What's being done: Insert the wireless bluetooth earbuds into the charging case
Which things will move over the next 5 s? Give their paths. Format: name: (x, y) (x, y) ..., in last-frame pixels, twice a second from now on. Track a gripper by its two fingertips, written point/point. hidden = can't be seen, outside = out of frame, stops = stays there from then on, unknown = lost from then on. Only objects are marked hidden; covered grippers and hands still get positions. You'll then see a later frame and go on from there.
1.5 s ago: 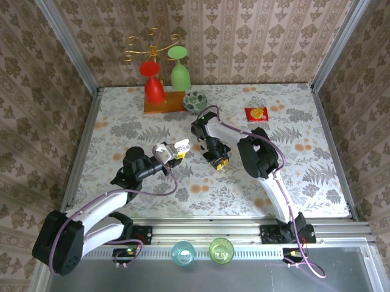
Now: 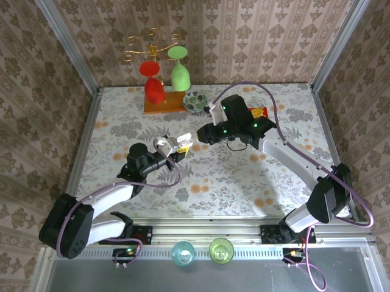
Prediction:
white charging case: (185, 141) (185, 138) (185, 136) (185, 134) (184, 133) stops
white earbud: (196, 137) (192, 135) (190, 133) (190, 132) (190, 131) (190, 130) (193, 129) (196, 128) (195, 128) (192, 130) (191, 132)
robot's left gripper: (185, 144)/(188, 147) (186, 141)/(189, 144) (187, 140)/(189, 143) (188, 138)/(190, 141) stops
robot's right gripper: (197, 136)/(199, 135) (192, 134)/(194, 134) (191, 132)/(193, 131) (190, 129)/(192, 129) (191, 130)/(193, 129) (190, 129)/(195, 126) (196, 122)/(203, 119) (199, 125)/(203, 124) (198, 128)/(202, 127) (197, 134)/(200, 133) (199, 136)/(202, 134)

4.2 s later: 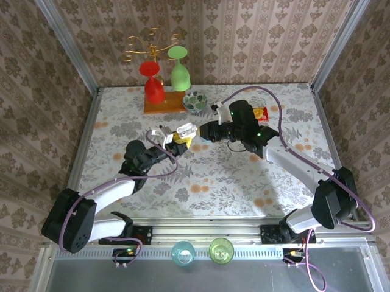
white charging case: (186, 131) (186, 131) (187, 132) (188, 133) (188, 133) (187, 133) (187, 133) (187, 134) (190, 137) (194, 141) (192, 140)
white earbud: (195, 129) (191, 131) (191, 132) (191, 133) (191, 133) (190, 133) (190, 134) (190, 134) hidden (197, 141) (196, 140)
robot's left gripper: (188, 135)/(190, 138) (188, 135)/(190, 138) (188, 136)/(190, 138) (189, 137)/(191, 140) (189, 137)/(191, 140) (189, 137)/(191, 140) (189, 137)/(191, 140) (190, 138)/(192, 141) (190, 138)/(192, 141) (193, 140)/(194, 144) (192, 141)/(194, 145)
robot's right gripper: (198, 130)/(201, 129) (196, 136)/(199, 134) (201, 134)/(205, 133) (198, 126)/(202, 125) (199, 129)/(202, 127) (196, 132)/(199, 130) (194, 134)/(198, 131) (190, 136)/(200, 131) (190, 134)/(202, 128) (191, 123)/(205, 120) (194, 133)/(208, 130)

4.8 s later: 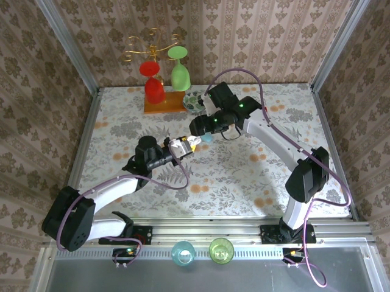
white charging case: (194, 141) (190, 137) (193, 144) (191, 142) (192, 144) (192, 147) (197, 145) hidden (223, 153) stops
robot's left gripper: (192, 141)/(194, 144) (190, 139)/(192, 142) (194, 147)/(195, 151) (190, 143)/(192, 147) (190, 142)/(191, 145) (194, 149)/(195, 153) (192, 139)/(196, 159) (187, 142)/(195, 164) (190, 151)/(196, 172) (161, 128)/(179, 143) (122, 141)/(144, 145)
robot's right gripper: (193, 132)/(207, 129) (200, 141)/(213, 135) (196, 125)/(206, 124) (197, 139)/(207, 138) (202, 150)/(209, 140) (197, 154)/(198, 145) (197, 150)/(198, 147) (215, 144)/(218, 144) (220, 155)/(224, 156) (229, 138)/(247, 140) (265, 137)/(288, 138)

